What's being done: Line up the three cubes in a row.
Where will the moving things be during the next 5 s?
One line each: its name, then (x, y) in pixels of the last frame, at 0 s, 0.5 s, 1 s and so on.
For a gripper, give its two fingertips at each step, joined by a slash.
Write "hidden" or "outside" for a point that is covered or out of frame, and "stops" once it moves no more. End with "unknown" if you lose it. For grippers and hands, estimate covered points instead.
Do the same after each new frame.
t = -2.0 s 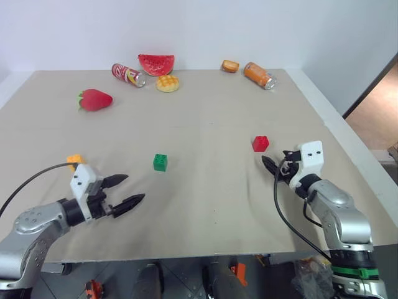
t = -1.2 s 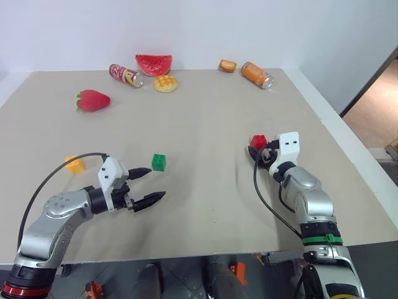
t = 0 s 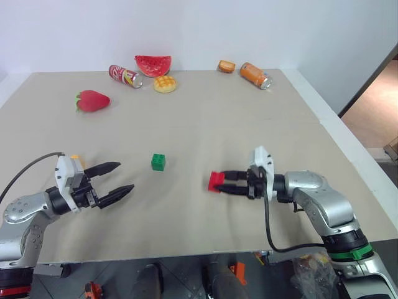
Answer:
red cube: (216, 182) (203, 182) (206, 184) (203, 187) stops
green cube: (159, 163) (159, 163) (159, 163) (159, 163) (159, 163) (159, 163) (159, 163) (159, 163) (157, 159) (156, 154) (153, 176)
left gripper: (121, 163)/(134, 185) (119, 176)/(132, 199) (113, 176)/(126, 200) (110, 177)/(123, 201) (106, 177)/(121, 200) (108, 178)/(124, 200) (118, 177)/(135, 196) (144, 163)/(165, 176) (148, 159)/(165, 169) (148, 156)/(161, 163) (148, 175)/(155, 185)
right gripper: (215, 187)/(221, 174) (201, 188)/(205, 173) (205, 191)/(206, 174) (201, 193)/(202, 177) (201, 194)/(202, 179) (209, 199)/(206, 177) (216, 194)/(212, 167) (211, 172)/(212, 143) (209, 174)/(211, 145) stops

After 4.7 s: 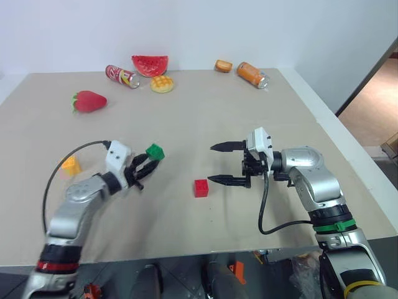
green cube: (155, 153) (156, 186) (166, 193) (165, 189) stops
yellow cube: (74, 164) (74, 164) (74, 164) (74, 164) (74, 164) (74, 164) (74, 164) (74, 164) (74, 164) (100, 164) (122, 178)
left gripper: (148, 154)/(159, 160) (150, 183)/(156, 195) (161, 188)/(165, 201) (161, 183)/(165, 200) (152, 178)/(155, 203) (115, 167)/(126, 191) (92, 167)/(111, 181) (69, 166)/(96, 171) (63, 162)/(87, 162) (94, 163)/(109, 167) (117, 174)/(129, 185)
right gripper: (207, 178)/(210, 148) (211, 176)/(214, 146) (217, 175)/(222, 145) (217, 175)/(223, 145) (217, 175)/(222, 144) (213, 173)/(218, 142) (197, 168)/(205, 138) (181, 164)/(191, 134) (177, 163)/(188, 134) (181, 166)/(191, 136) (201, 169)/(208, 140)

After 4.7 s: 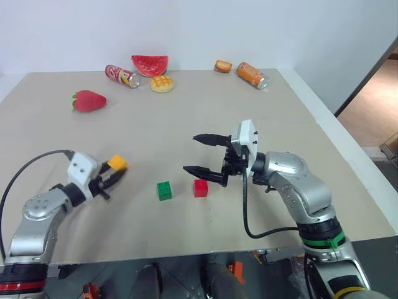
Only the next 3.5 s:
yellow cube: (118, 164) (124, 188) (126, 188) (134, 192) stops
left gripper: (111, 163)/(126, 169) (121, 182)/(131, 195) (122, 183)/(131, 196) (129, 186)/(138, 201) (130, 184)/(138, 199) (131, 182)/(137, 199) (129, 177)/(130, 204) (98, 173)/(103, 199)
right gripper: (183, 168)/(192, 138) (214, 171)/(218, 141) (214, 174)/(220, 146) stops

